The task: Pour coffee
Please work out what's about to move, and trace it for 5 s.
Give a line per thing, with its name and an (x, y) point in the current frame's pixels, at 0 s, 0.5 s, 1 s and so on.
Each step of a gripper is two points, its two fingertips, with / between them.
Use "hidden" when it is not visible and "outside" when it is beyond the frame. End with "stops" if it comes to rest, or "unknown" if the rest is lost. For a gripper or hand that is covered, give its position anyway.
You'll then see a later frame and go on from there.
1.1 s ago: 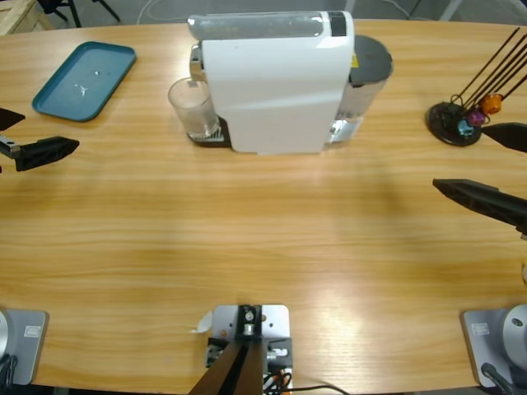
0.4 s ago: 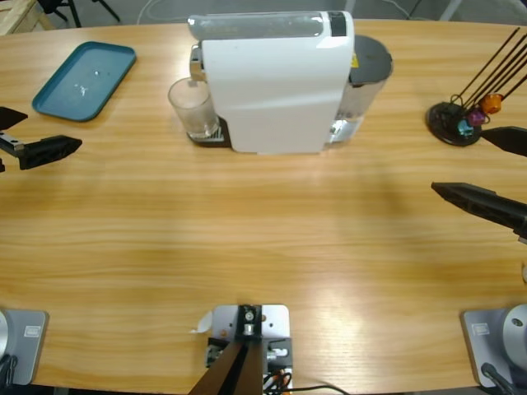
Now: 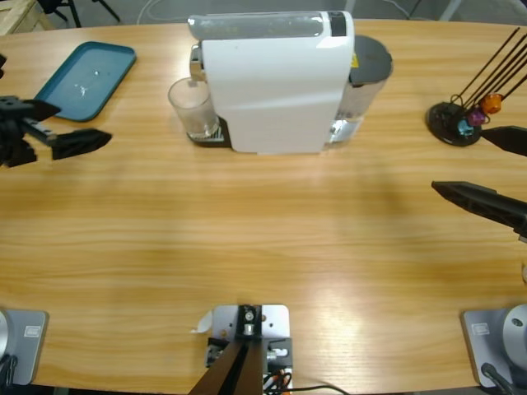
clear glass cup: (194, 108) (194, 108) (194, 108) (194, 108) (195, 108) (196, 106) (127, 82) (63, 63) (61, 64) (77, 70) (79, 73)
robot's left gripper: (41, 106)/(89, 135) (117, 88)/(160, 113) (147, 78)/(189, 101) (153, 83)/(194, 104) (165, 82)/(203, 102) (181, 94)/(199, 103) (121, 89)/(141, 95) (20, 43)/(42, 40) (38, 45)/(58, 40) (56, 67)/(79, 61) (53, 76)/(89, 68)

